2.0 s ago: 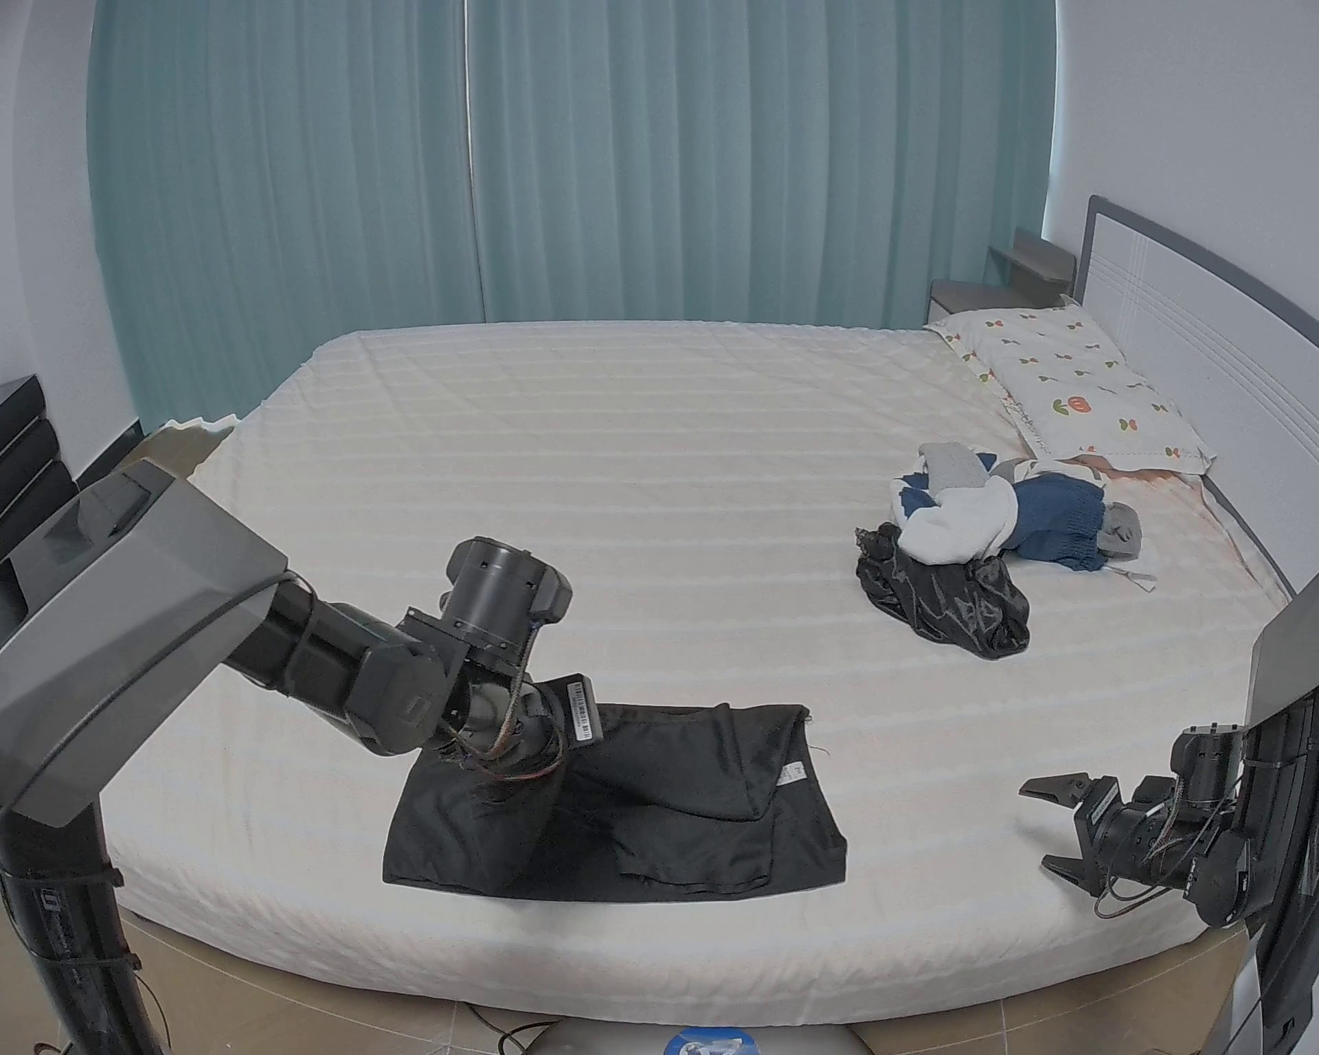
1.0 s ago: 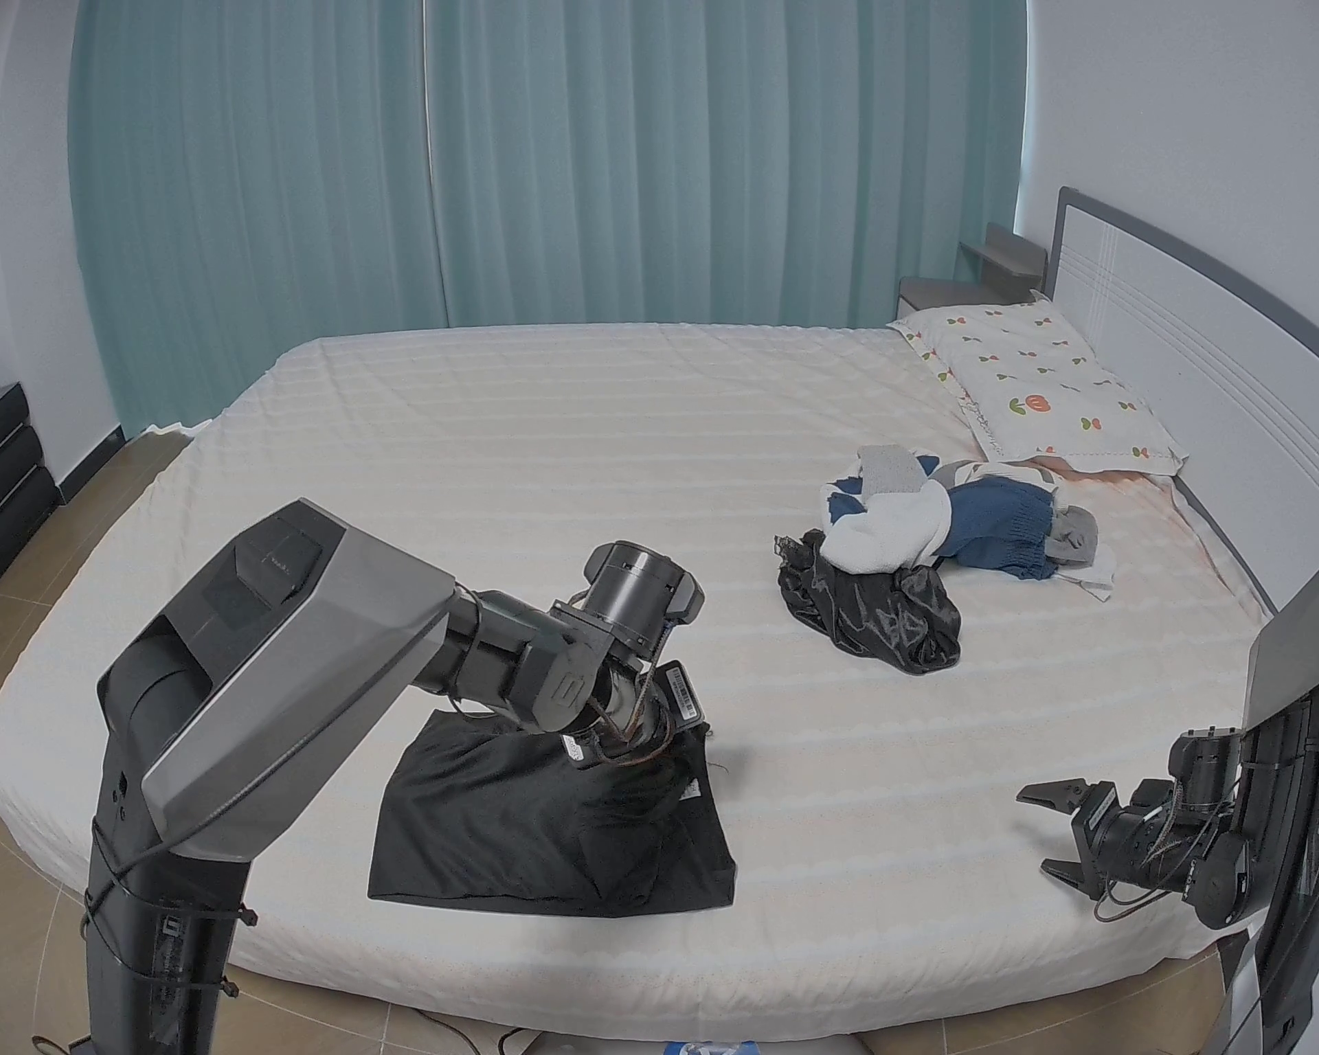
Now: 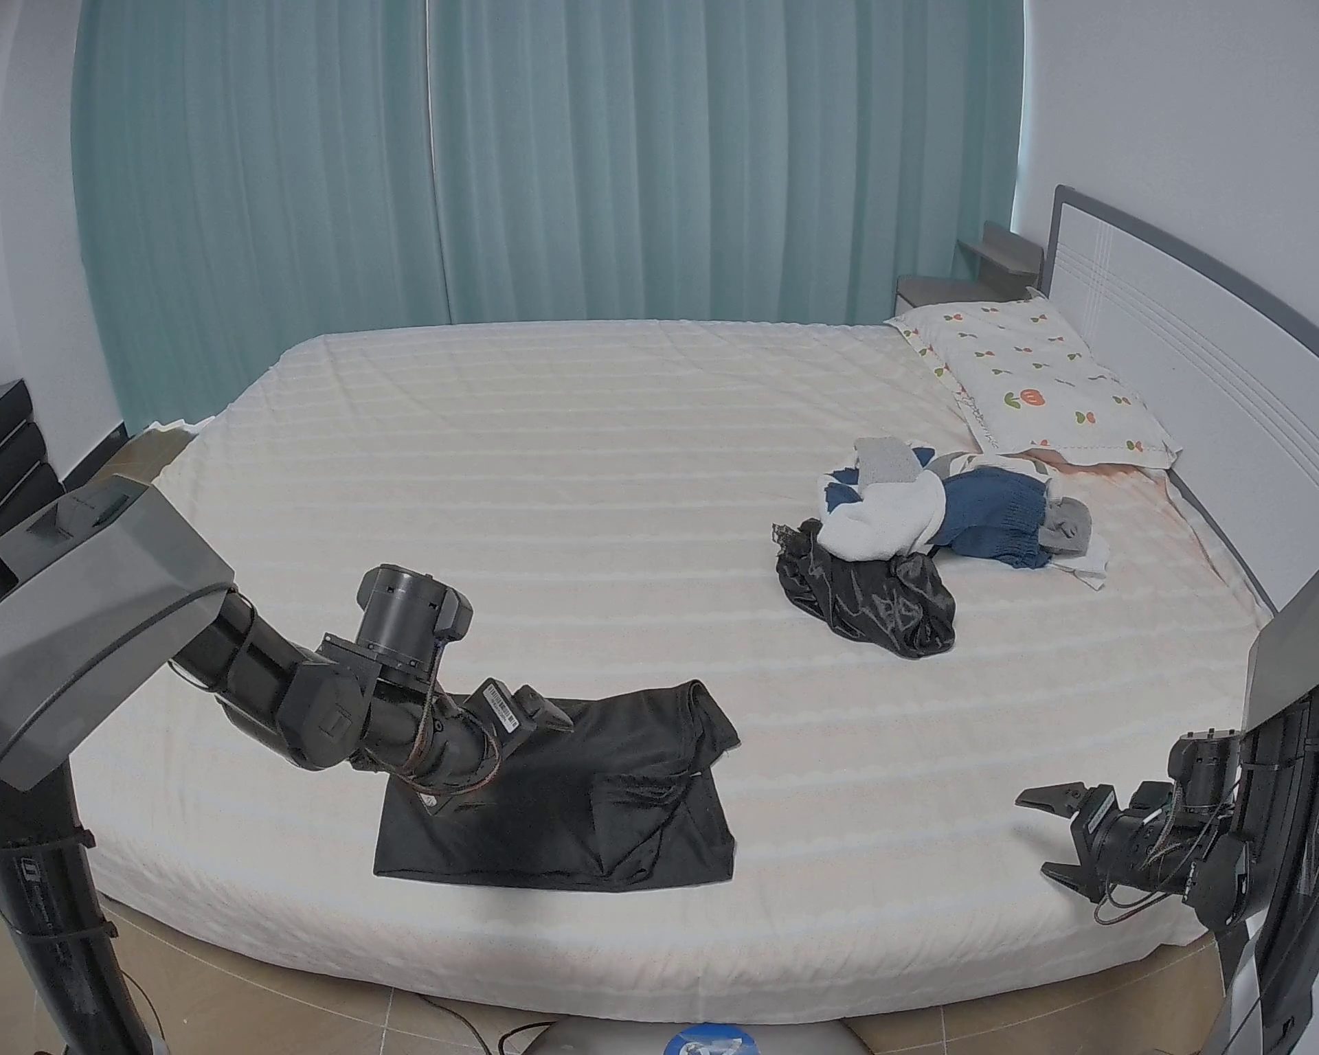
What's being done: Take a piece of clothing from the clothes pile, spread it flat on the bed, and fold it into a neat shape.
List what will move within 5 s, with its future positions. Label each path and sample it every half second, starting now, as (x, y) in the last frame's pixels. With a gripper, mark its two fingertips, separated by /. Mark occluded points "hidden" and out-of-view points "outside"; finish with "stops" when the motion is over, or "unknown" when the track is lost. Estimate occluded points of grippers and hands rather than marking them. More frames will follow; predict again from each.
black shirt: (558, 793) (609, 787) (660, 782) (708, 778) (744, 786) (758, 789) stops
robot's left gripper: (495, 795)/(568, 725) (479, 783)/(547, 710) (475, 770)/(533, 692) (476, 776)/(535, 699) (474, 794)/(535, 718) stops
robot's right gripper: (1024, 793)/(1048, 859) (1011, 779)/(1048, 838) (900, 770)/(966, 808) (819, 756)/(904, 779) (800, 767)/(896, 768) (853, 796)/(947, 794) (929, 821)/(1019, 817) (916, 722)/(999, 740) (842, 670)/(912, 710) (838, 663)/(906, 704) (872, 673)/(875, 676)

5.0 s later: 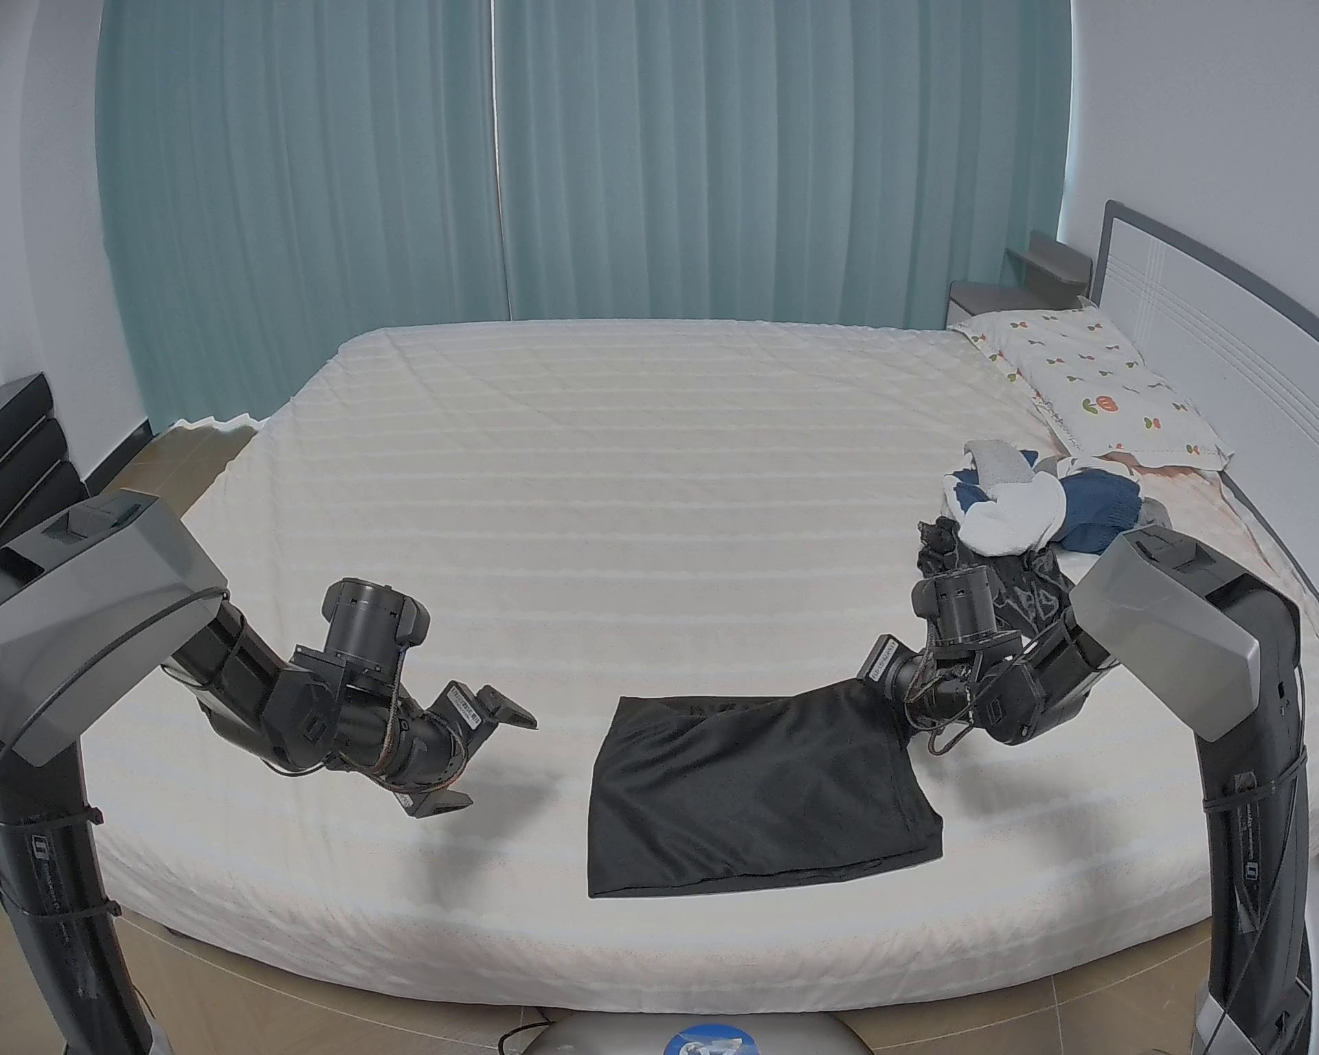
robot's right gripper: (872, 673)/(875, 676) (900, 679)/(903, 682) (873, 671)/(931, 721) (882, 746)/(946, 776) (863, 788)/(929, 811) (913, 828)/(918, 829) (931, 842)/(935, 843) (926, 840)/(955, 846) (914, 734)/(976, 761) (882, 673)/(936, 704) (910, 688)/(913, 690)

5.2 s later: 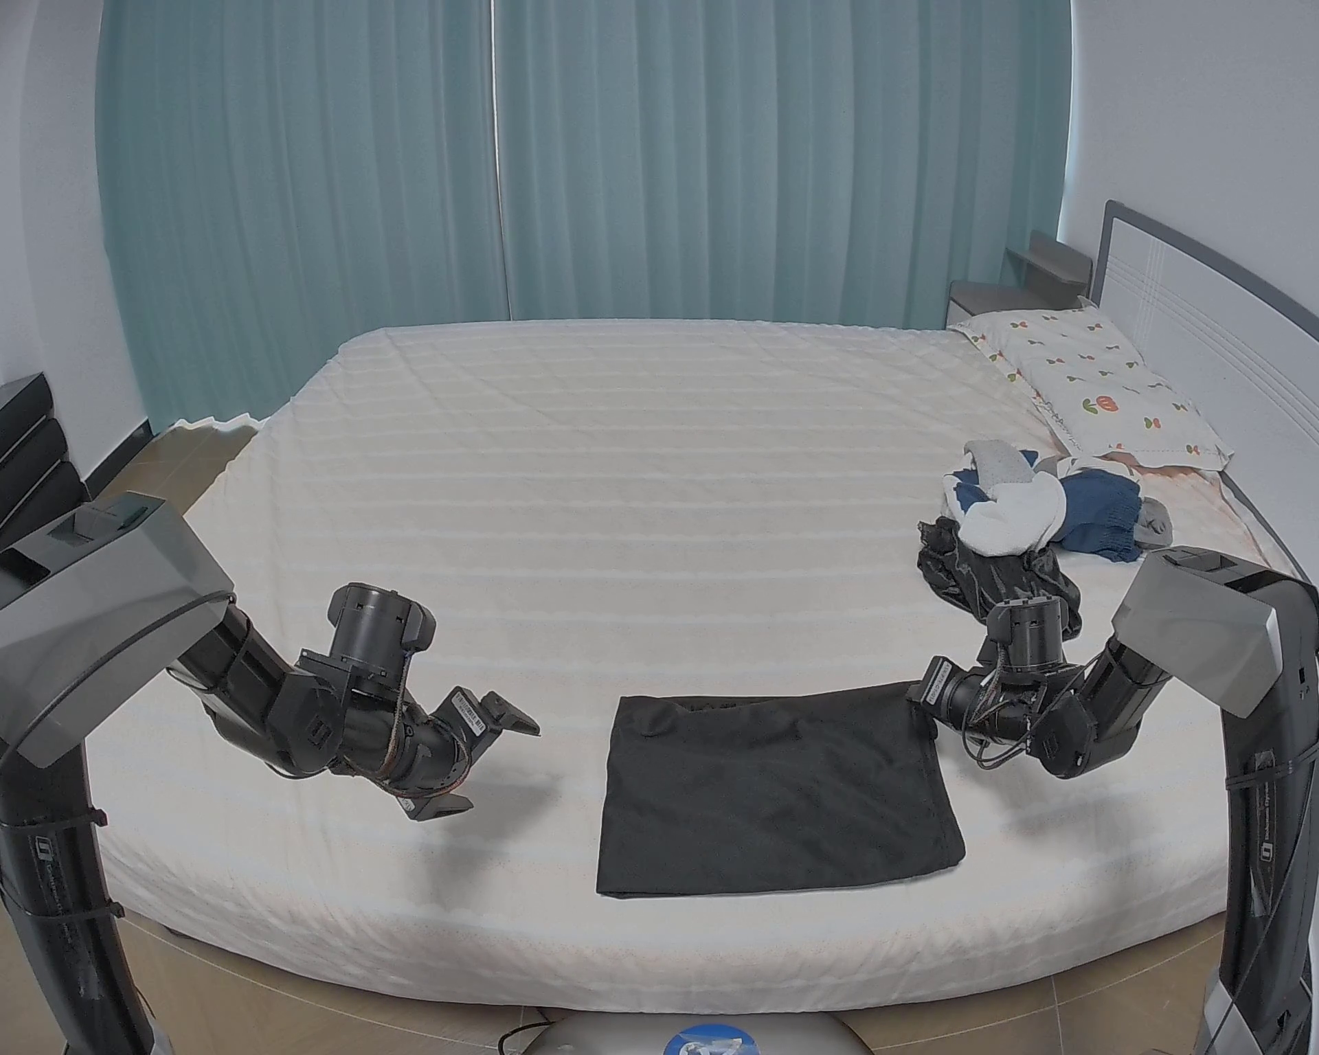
black shirt: (777, 793) (777, 793) (777, 793) (777, 793) (778, 795) (779, 795) (749, 798) (708, 801) (651, 808) (624, 815) (622, 816)
robot's left gripper: (473, 800)/(537, 729) (473, 801)/(537, 729) (473, 801)/(537, 729) (471, 800)/(536, 729) (472, 800)/(537, 730) (472, 800)/(537, 730) (474, 797)/(538, 726) (474, 795)/(539, 724) (472, 795)/(536, 723) (443, 767)/(513, 714) (442, 789)/(515, 767)
robot's right gripper: (916, 685)/(919, 687) (927, 689)/(931, 692) (909, 682)/(964, 724) (897, 792)/(961, 820) (938, 848)/(942, 849) (917, 816)/(976, 838) (962, 723)/(997, 782) (963, 733)/(995, 790) stops

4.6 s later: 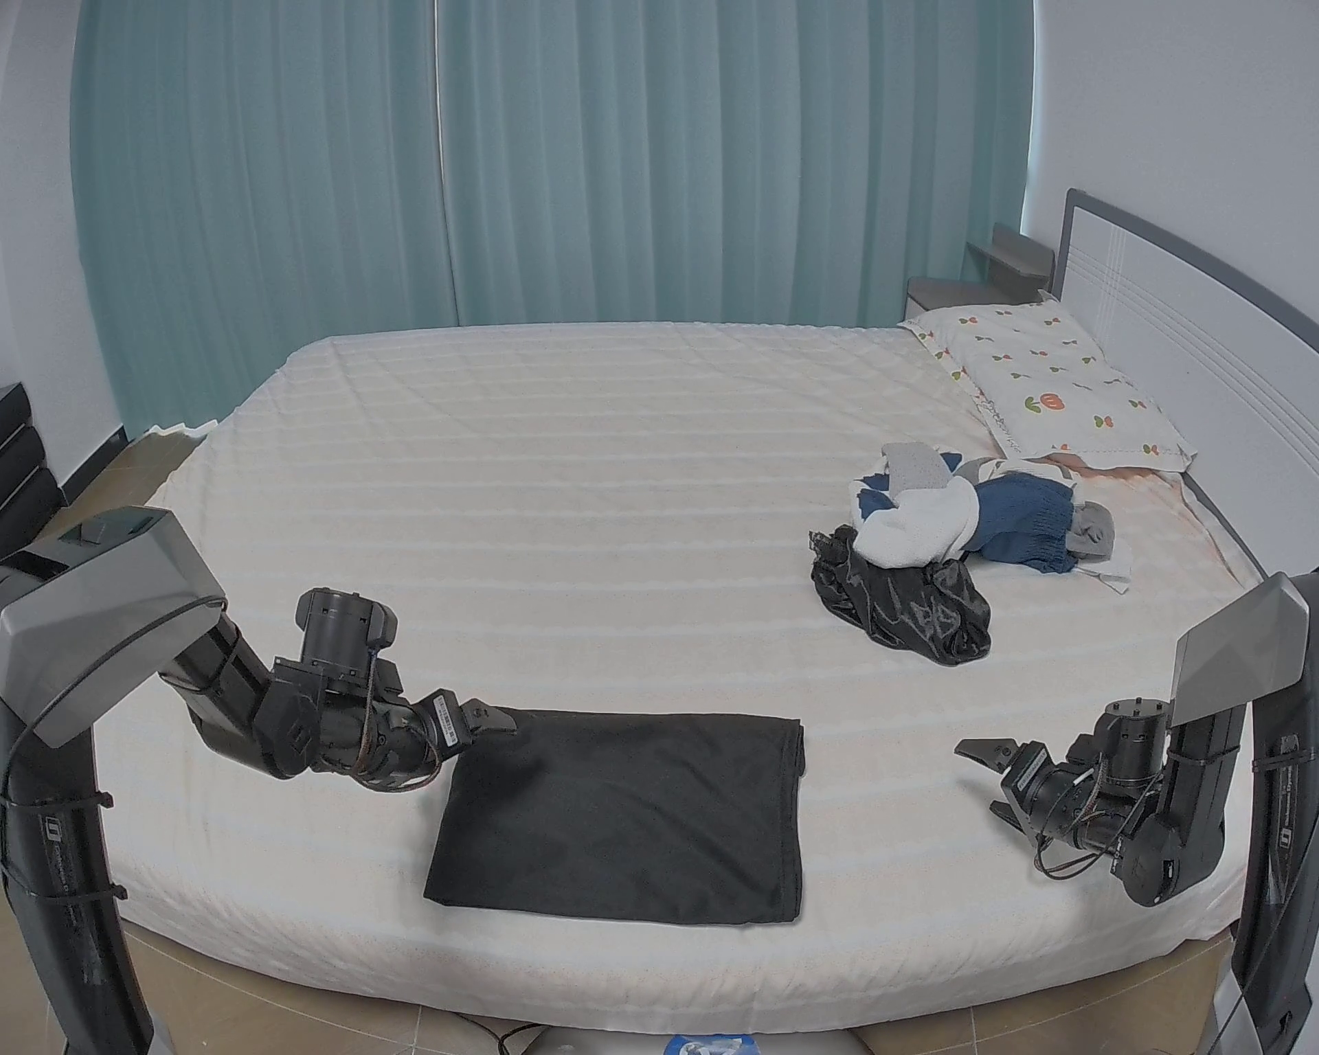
black shirt: (622, 816) (622, 816) (622, 816) (621, 816) (618, 816) (616, 820) (617, 827) (620, 835) (629, 847) stops
robot's left gripper: (440, 767)/(513, 727) (444, 793)/(517, 772) (480, 785)/(500, 780) (480, 787)/(485, 785) (470, 778)/(475, 775) (460, 782)/(465, 780) (458, 787)/(463, 785) (456, 799)/(461, 797) (427, 812)/(499, 780) (453, 743)/(522, 699) (488, 730)/(495, 726)
robot's right gripper: (963, 740)/(995, 798) (962, 744)/(995, 800) (961, 744)/(994, 801) (961, 745)/(994, 801) (960, 745)/(994, 802) (960, 746)/(993, 802) (959, 747)/(993, 804) (959, 748)/(993, 804) (958, 747)/(992, 804) (919, 749)/(961, 798) (854, 751)/(905, 791)

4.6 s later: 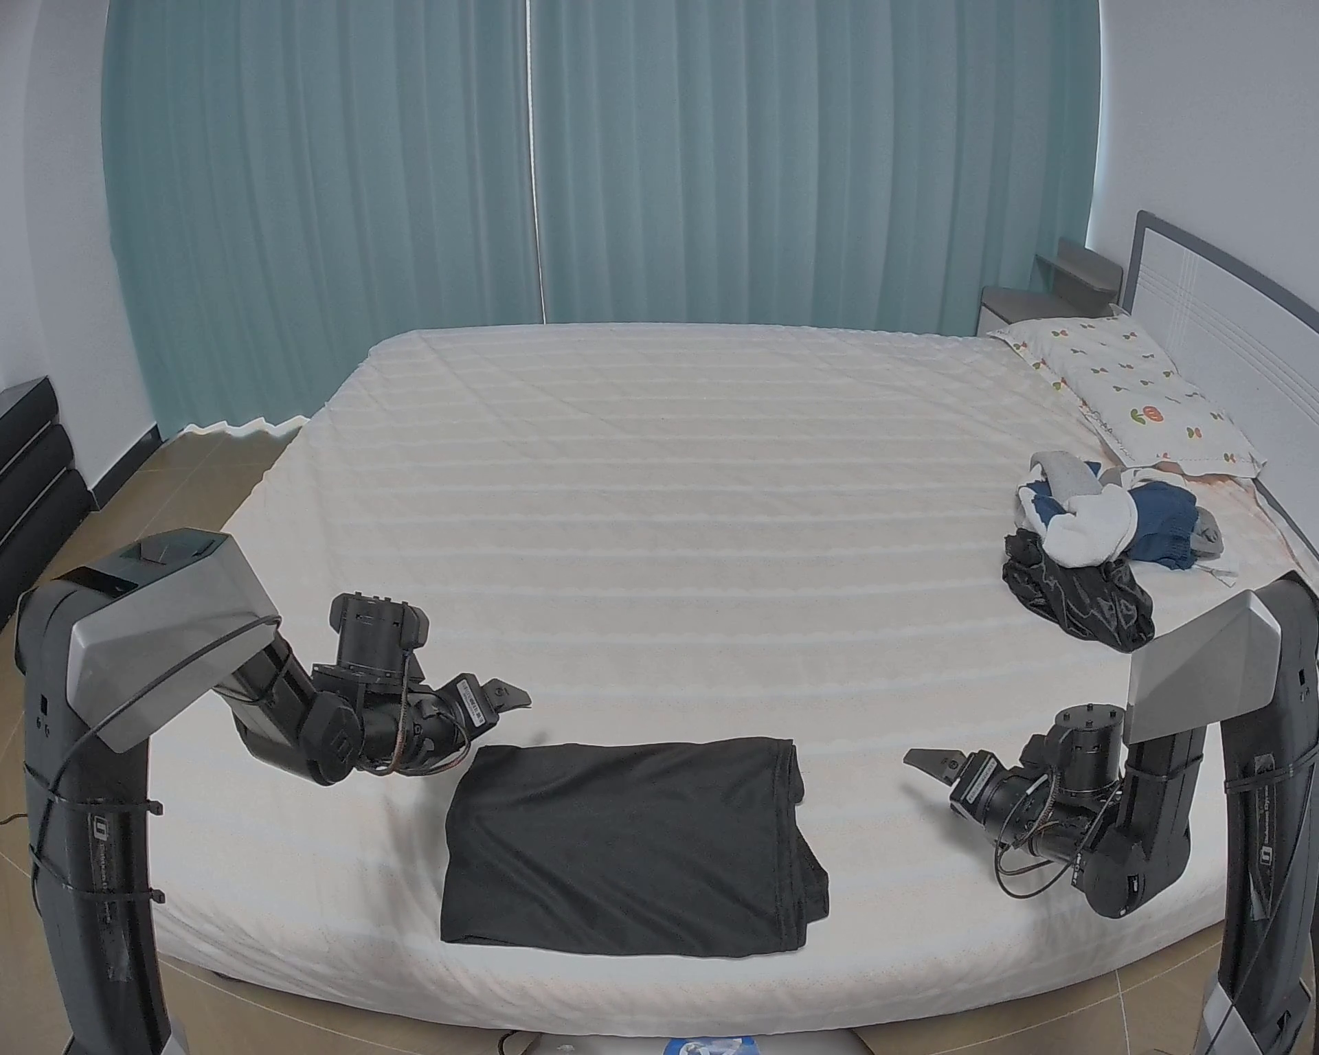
robot's left gripper: (459, 744)/(528, 700) (482, 729)/(486, 727) (483, 734)/(489, 730) (474, 763)/(531, 727) (491, 748)/(496, 745) (489, 748)/(493, 745) (488, 747)/(492, 745) (484, 749)/(490, 745) (449, 766)/(517, 718) (428, 760)/(488, 705) (427, 760)/(486, 705)
robot's right gripper: (911, 749)/(955, 796) (843, 753)/(895, 791) (804, 737)/(863, 770) (781, 725)/(842, 758) (765, 723)/(829, 757) (744, 714)/(793, 738) (775, 705)/(779, 707) (780, 701)/(787, 703) (761, 706)/(834, 731) (732, 831)/(817, 835) (737, 872)/(820, 866)

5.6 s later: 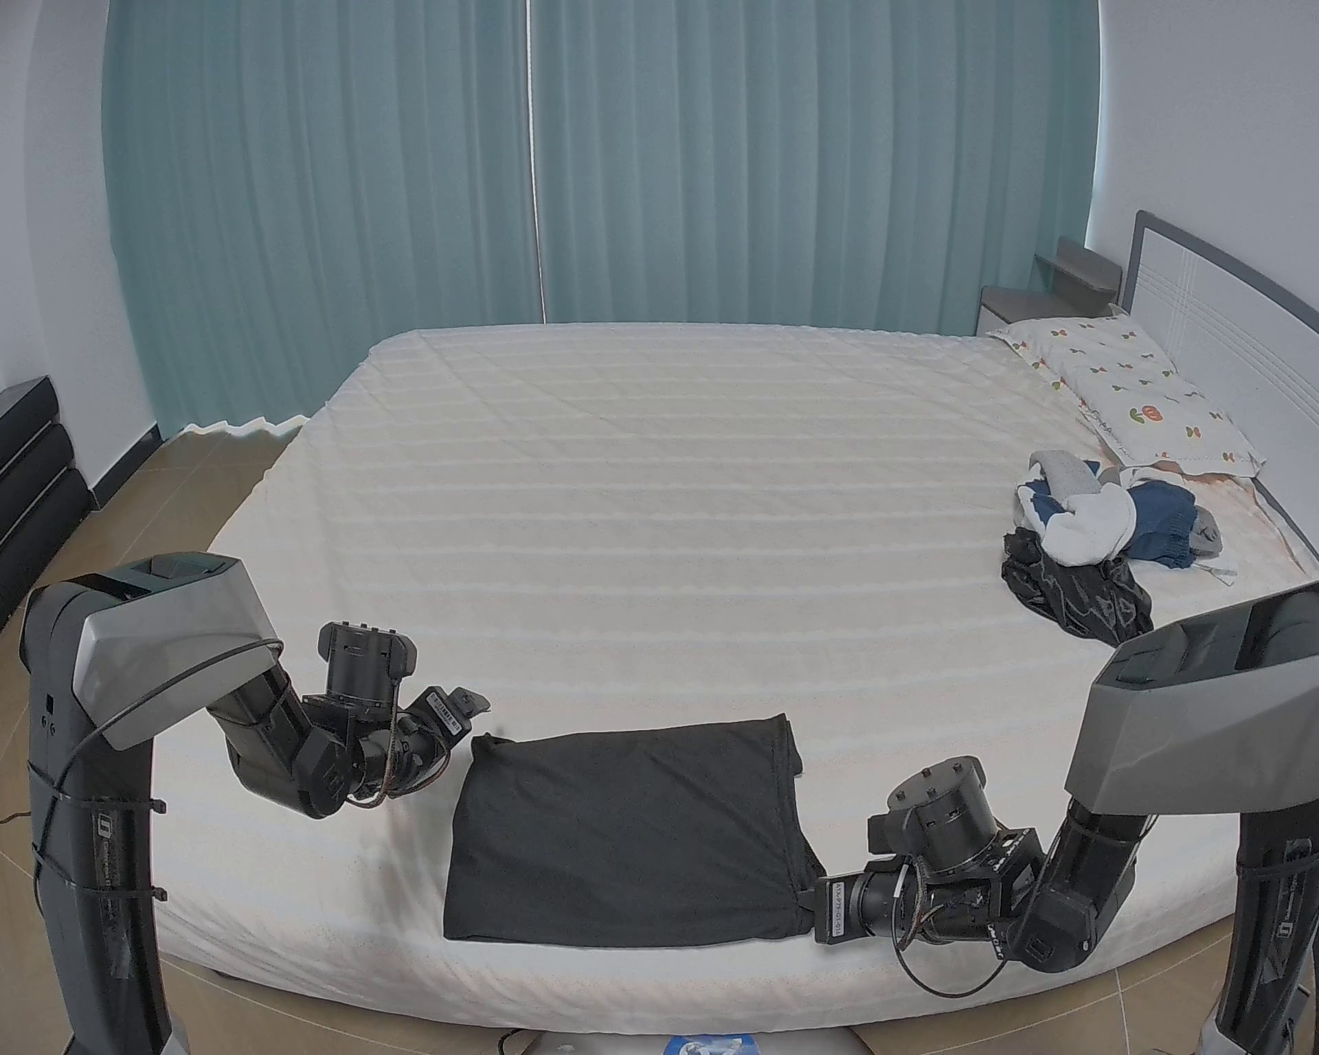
robot's left gripper: (427, 760)/(487, 705) (428, 760)/(487, 704) (428, 760)/(487, 704) (428, 760)/(487, 705) (428, 760)/(488, 705) (428, 760)/(488, 705) (430, 760)/(489, 705) (393, 704)/(449, 640) (274, 625)/(339, 559) (90, 673)/(168, 651) (5, 799)/(89, 822)
robot's right gripper: (803, 888)/(808, 887) (791, 867)/(851, 856) (741, 736)/(824, 740) (727, 713)/(804, 721) (775, 698)/(780, 699) (784, 696)/(789, 697) (775, 679)/(852, 699) (901, 669)/(978, 697) (1069, 648)/(1143, 655) (1204, 768)/(1274, 728) (1235, 890)/(1313, 829)

